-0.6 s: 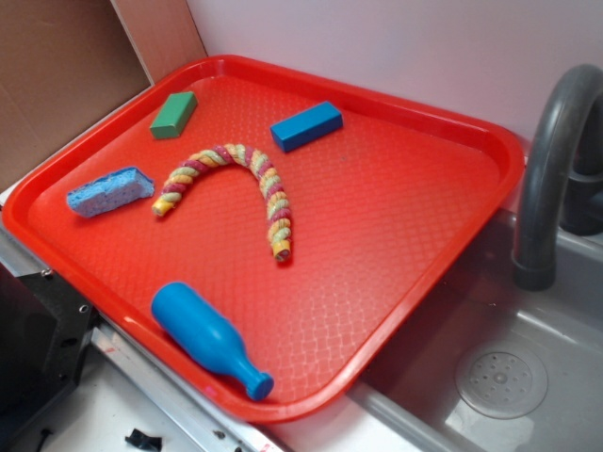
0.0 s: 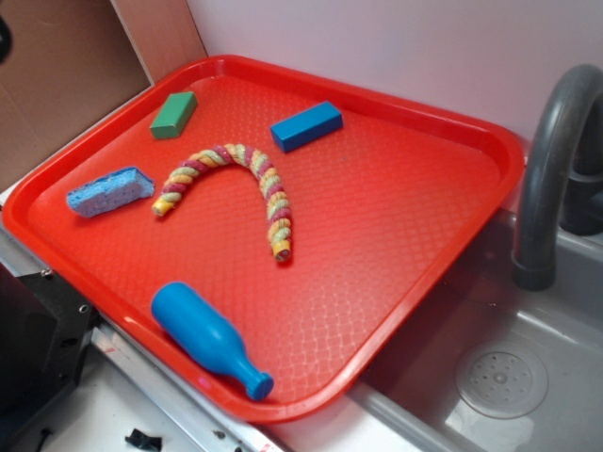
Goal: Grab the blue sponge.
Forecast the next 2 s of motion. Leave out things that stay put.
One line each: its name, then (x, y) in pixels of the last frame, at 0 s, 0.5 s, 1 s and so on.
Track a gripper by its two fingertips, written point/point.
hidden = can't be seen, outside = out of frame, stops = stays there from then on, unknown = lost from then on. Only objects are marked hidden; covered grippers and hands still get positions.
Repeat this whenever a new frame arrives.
robot's right gripper: outside/(4, 41) (37, 45)/(68, 86) (75, 97)/(107, 140) (106, 148)/(134, 189) (110, 173)/(134, 210)

